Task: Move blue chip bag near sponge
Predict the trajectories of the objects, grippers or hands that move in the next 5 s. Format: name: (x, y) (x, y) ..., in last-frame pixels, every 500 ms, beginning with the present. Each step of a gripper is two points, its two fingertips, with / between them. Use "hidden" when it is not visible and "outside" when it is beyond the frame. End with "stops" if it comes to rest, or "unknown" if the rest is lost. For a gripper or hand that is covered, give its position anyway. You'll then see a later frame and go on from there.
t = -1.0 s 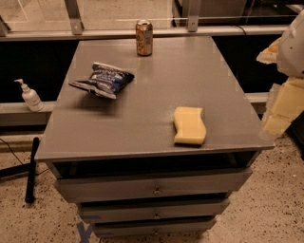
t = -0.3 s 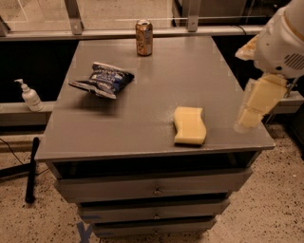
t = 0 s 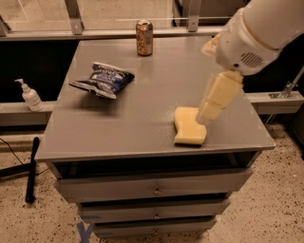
blue chip bag: (104, 80) (104, 80) (104, 80) (103, 80) (102, 80) (104, 71) (114, 61) (143, 59) (174, 67) (197, 78) (207, 86)
robot gripper with yellow fingers: (202, 51)/(202, 121) (152, 51)/(148, 119) (118, 60)/(114, 123) (99, 67)/(95, 119) (91, 73)/(89, 102) (95, 62)/(94, 74) (105, 50)/(105, 56) (135, 47)/(136, 54) (167, 53)/(168, 60) (192, 68)/(194, 73) (205, 79)/(207, 84)

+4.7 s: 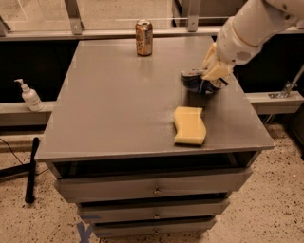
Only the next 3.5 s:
blue chip bag: (204, 82) (209, 88) (214, 95) (214, 98) (217, 99) stops
robot gripper with yellow fingers: (201, 73)/(203, 78) (207, 82)/(209, 87) (212, 91)/(216, 96) (214, 96)/(218, 102) (215, 96)/(224, 109) (217, 87)/(233, 113) (223, 60)/(244, 107) (227, 42)/(251, 104)

